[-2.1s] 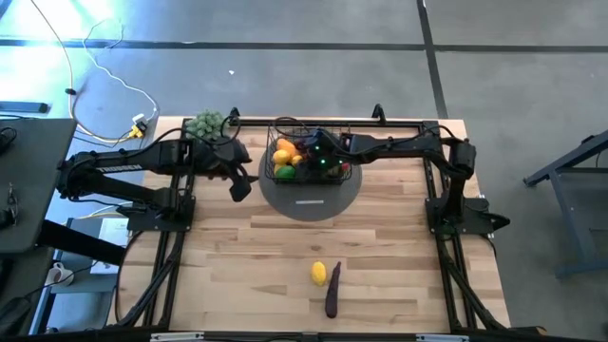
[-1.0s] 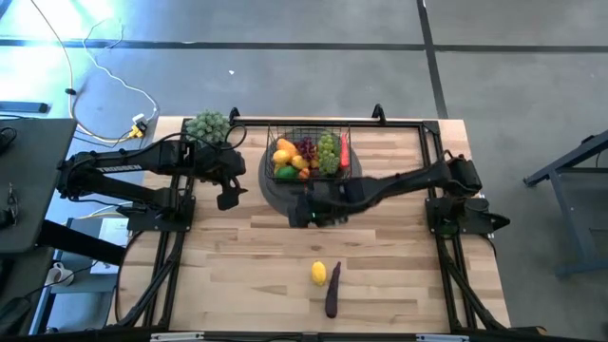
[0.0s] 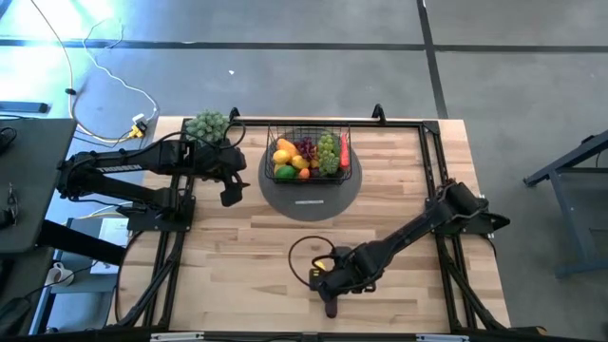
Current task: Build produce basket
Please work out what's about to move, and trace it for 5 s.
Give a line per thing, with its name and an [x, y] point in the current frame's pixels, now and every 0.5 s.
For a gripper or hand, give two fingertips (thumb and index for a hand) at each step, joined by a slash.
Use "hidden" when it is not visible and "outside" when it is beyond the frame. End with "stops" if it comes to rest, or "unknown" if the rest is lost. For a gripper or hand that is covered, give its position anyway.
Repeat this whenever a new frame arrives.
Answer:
purple eggplant: [333, 292] [333, 292] [334, 294] [338, 295] [341, 286] [339, 264] [336, 223] [333, 172] [335, 163] [337, 155] [339, 146]
robot's right gripper: [325, 287]/[340, 288] [322, 294]/[338, 294] [327, 296]/[337, 296] [334, 302]/[340, 302] [335, 289]/[340, 289] [331, 263]/[336, 264] [322, 229]/[326, 229] [322, 176]/[327, 176] [332, 146]/[336, 145] [332, 150]/[336, 150] [329, 154]/[338, 153]

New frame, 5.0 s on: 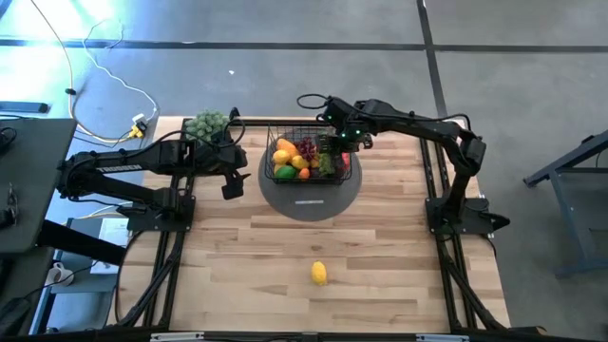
robot's left gripper: [245, 154]/[250, 173] [246, 155]/[250, 174] [248, 166]/[252, 185] [249, 175]/[253, 194] [247, 172]/[254, 189] [246, 173]/[255, 189] [246, 174]/[255, 189] [246, 174]/[255, 189] [246, 174]/[254, 189] [241, 168]/[250, 184] [241, 160]/[249, 177]
robot's right gripper: [329, 154]/[338, 153] [328, 151]/[341, 150] [319, 175]/[332, 173] [315, 213]/[329, 211] [314, 244]/[328, 241] [317, 264]/[331, 259] [312, 272]/[325, 267] [312, 274]/[325, 269] [313, 278]/[322, 275] [304, 264]/[313, 261] [281, 217]/[289, 215]

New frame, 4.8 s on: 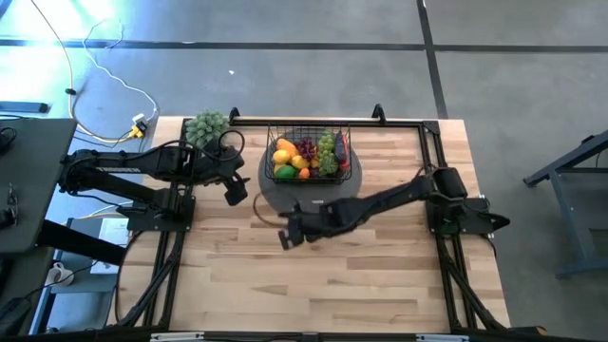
robot's left gripper: [240, 161]/[249, 179] [240, 154]/[247, 172] [243, 150]/[252, 167] [249, 147]/[258, 164] [249, 151]/[258, 166] [230, 144]/[240, 159] [233, 154]/[239, 169] [229, 164]/[232, 180] [233, 172]/[233, 186] [239, 177]/[239, 188] [240, 181]/[240, 187]
robot's right gripper: [291, 238]/[299, 235] [276, 187]/[284, 185] [279, 158]/[286, 155] [290, 150]/[297, 146] [293, 152]/[303, 147] [287, 158]/[299, 154] [269, 160]/[278, 153] [270, 159]/[277, 151] [292, 142]/[300, 130] [322, 134]/[332, 121] [363, 126]/[373, 111]

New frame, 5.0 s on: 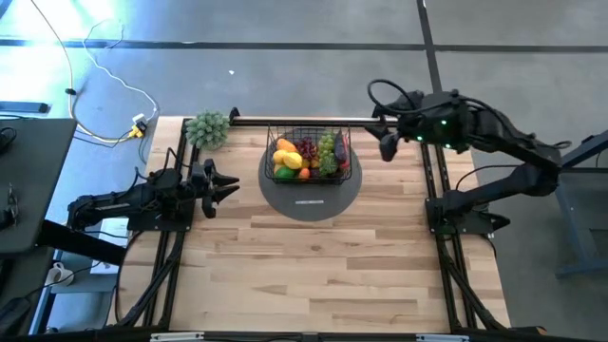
human hand: outside outside outside outside outside outside outside outside [46, 308]/[33, 284] [37, 313]/[26, 297] [29, 318]/[19, 310]
robot's right gripper: [363, 126]/[373, 111] [386, 137]/[396, 125] [387, 164]/[393, 153] [385, 179]/[388, 169] [384, 184]/[387, 174] stops

